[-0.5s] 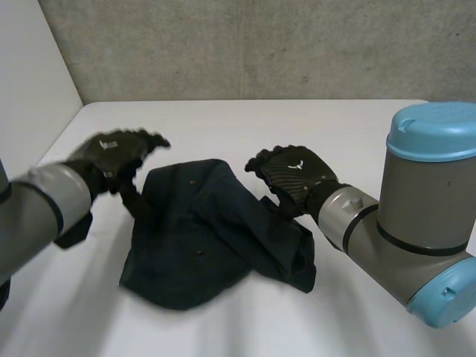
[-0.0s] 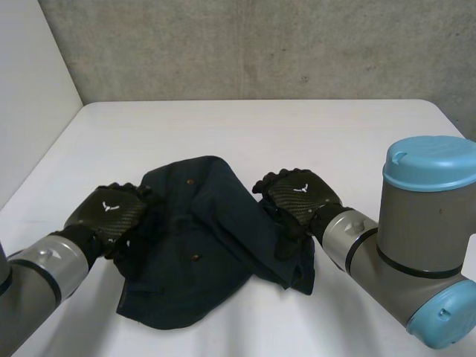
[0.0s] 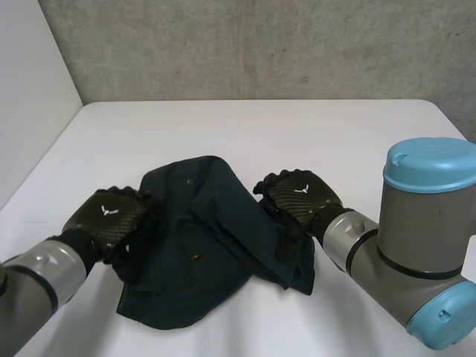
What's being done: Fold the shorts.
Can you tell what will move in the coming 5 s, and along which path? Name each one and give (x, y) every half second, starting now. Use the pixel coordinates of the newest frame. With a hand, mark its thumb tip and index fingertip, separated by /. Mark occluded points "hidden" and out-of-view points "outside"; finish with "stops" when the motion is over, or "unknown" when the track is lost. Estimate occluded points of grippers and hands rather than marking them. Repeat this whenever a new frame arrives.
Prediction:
dark green shorts: (206, 243) (194, 227) (184, 213) (192, 231) (199, 249) (201, 245) (202, 237) (201, 211) (193, 218) (202, 174) (226, 80)
left gloved robot hand: (132, 278)/(157, 202) (101, 231)/(115, 172) (76, 190)/(81, 147) (120, 219)/(132, 171) (163, 248)/(183, 195) (167, 272)/(185, 222) (165, 296)/(180, 250) (150, 208)/(162, 168) (142, 197)/(152, 173) (141, 203)/(152, 177) outside
right gloved robot hand: (281, 257)/(255, 192) (284, 257)/(257, 193) (288, 258)/(261, 195) (309, 263)/(274, 201) (331, 267)/(287, 207) (328, 254)/(293, 208) (322, 237)/(298, 208) (326, 196)/(306, 164) (320, 243)/(291, 198) (310, 227)/(295, 205) outside

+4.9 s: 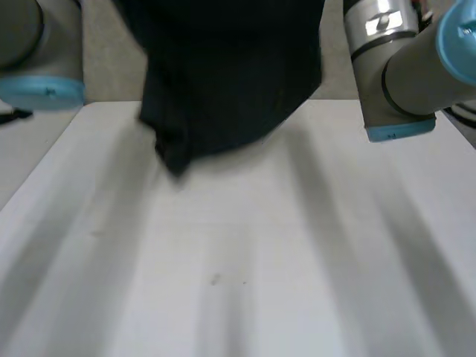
dark green shorts: (227, 60) (225, 132) (222, 204) (221, 247) (219, 245) (218, 244) (218, 243) (217, 241) (217, 240) (217, 240) (219, 231)
left gloved robot hand: outside outside outside (173, 213)/(197, 168) (177, 186)/(191, 156) (156, 201)/(164, 179) (139, 213)/(147, 171) (142, 322)/(162, 268) (146, 339)/(161, 300) (145, 329)/(158, 293) (141, 291)/(154, 258)
right gloved robot hand: outside outside outside (339, 279)/(314, 251) (338, 279)/(314, 252) (338, 281)/(314, 255) (338, 279)/(314, 253) (327, 263)/(313, 236) (324, 262)/(312, 234) (324, 263)/(312, 235) (326, 249)/(314, 221)

